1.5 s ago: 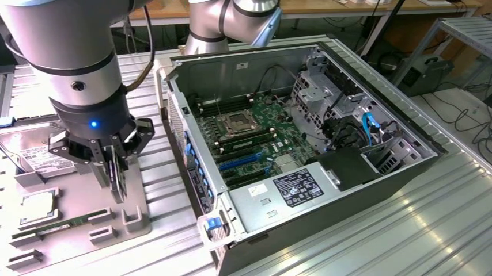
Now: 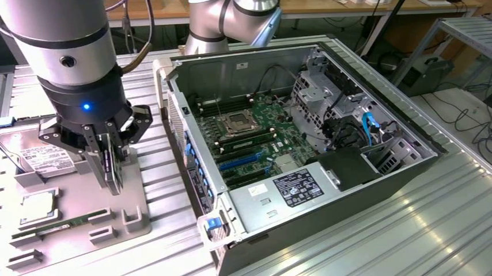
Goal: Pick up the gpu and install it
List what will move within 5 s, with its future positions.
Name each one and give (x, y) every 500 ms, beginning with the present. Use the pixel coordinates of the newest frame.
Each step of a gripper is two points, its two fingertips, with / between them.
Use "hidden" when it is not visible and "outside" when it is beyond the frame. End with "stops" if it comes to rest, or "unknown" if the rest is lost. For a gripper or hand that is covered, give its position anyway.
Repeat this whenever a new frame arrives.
graphics card with black fan: (111, 163) (110, 159) (108, 156) (107, 152) (106, 149) (105, 146) (105, 145) (105, 147) (103, 143) (101, 138) (99, 132)
gripper: (121, 158)/(108, 160) (119, 155)/(107, 157) (118, 152)/(105, 154) (117, 148)/(104, 151) (116, 145)/(102, 147) (115, 142)/(101, 144) (114, 140)/(100, 142) (115, 144)/(101, 147) (114, 143)/(100, 146) (112, 138)/(98, 140) (110, 132)/(95, 135)

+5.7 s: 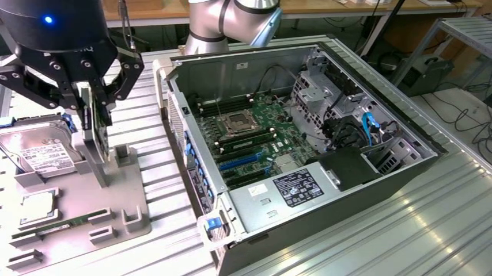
graphics card with black fan: (95, 125) (96, 124) (96, 123) (96, 122) (96, 121) (96, 120) (97, 119) (100, 119) (103, 119) (107, 118) (110, 118)
gripper: (107, 124)/(92, 126) (107, 122)/(92, 124) (107, 122)/(92, 124) (108, 122)/(93, 124) (108, 121)/(93, 124) (109, 121)/(93, 123) (108, 120)/(93, 122) (110, 119)/(94, 122) (113, 119)/(98, 121) (116, 118)/(101, 121) (120, 117)/(105, 120)

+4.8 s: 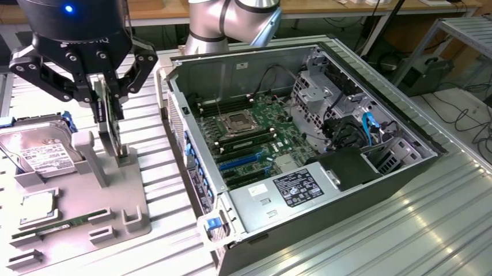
graphics card with black fan: (108, 118) (112, 117) (115, 117) (119, 116) (124, 114) (128, 113) (133, 112) (138, 111) (143, 110) (147, 109) (150, 109)
gripper: (118, 118)/(103, 120) (122, 117)/(107, 119) (126, 116)/(111, 119) (129, 116)/(115, 118) (133, 115)/(119, 117) (138, 114)/(123, 116) (142, 113)/(128, 115) (146, 112)/(132, 115) (149, 112)/(135, 114) (154, 111)/(140, 113) (157, 110)/(144, 112)

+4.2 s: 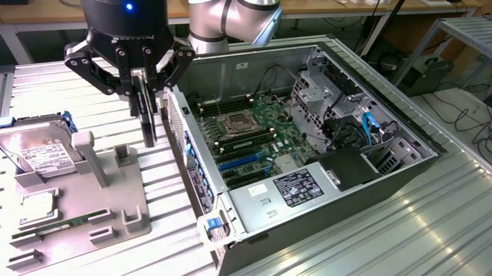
graphics card with black fan: (145, 110) (148, 109) (152, 109) (156, 108) (159, 108) (162, 107) (164, 106) (166, 106) (168, 105) (173, 104) (176, 104)
gripper: (152, 111)/(138, 113) (156, 111)/(142, 113) (159, 110)/(145, 112) (162, 109)/(148, 112) (164, 109)/(151, 111) (167, 108)/(154, 110) (169, 108)/(156, 110) (171, 108)/(158, 110) (173, 107)/(160, 109) (176, 107)/(164, 109) (179, 106)/(166, 108)

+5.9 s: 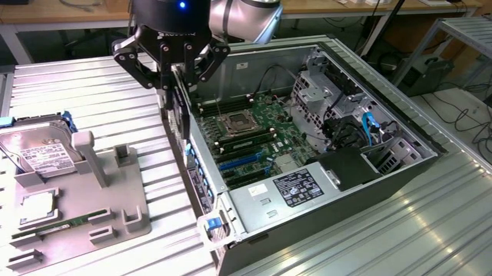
graphics card with black fan: (181, 103) (184, 102) (187, 102) (189, 102) (201, 100) (223, 97) (241, 94) (245, 94) (248, 93) (250, 93) (252, 92)
gripper: (184, 105)/(171, 107) (186, 105)/(174, 107) (189, 104)/(177, 106) (191, 104)/(178, 106) (199, 102)/(187, 104) (217, 99)/(206, 101) (237, 95)/(227, 97) (241, 94)/(230, 96) (243, 94)/(233, 96) (246, 93)/(235, 95) (248, 93)/(238, 95)

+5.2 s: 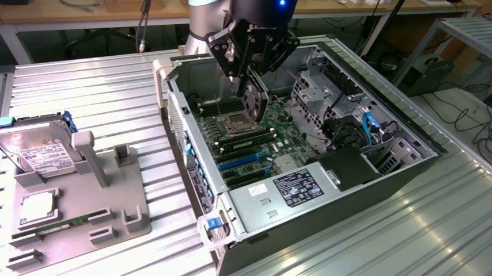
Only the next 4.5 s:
graphics card with black fan: (253, 92) (254, 92) (254, 92) (255, 92) (260, 91) (265, 91) (271, 91) (277, 91) (283, 90) (288, 90)
gripper: (249, 93)/(239, 94) (250, 93)/(240, 94) (250, 93)/(240, 94) (250, 93)/(240, 94) (252, 92)/(242, 94) (260, 91)/(250, 93) (265, 91)/(256, 93) (271, 90)/(262, 92) (277, 89)/(267, 91) (281, 88)/(272, 90)

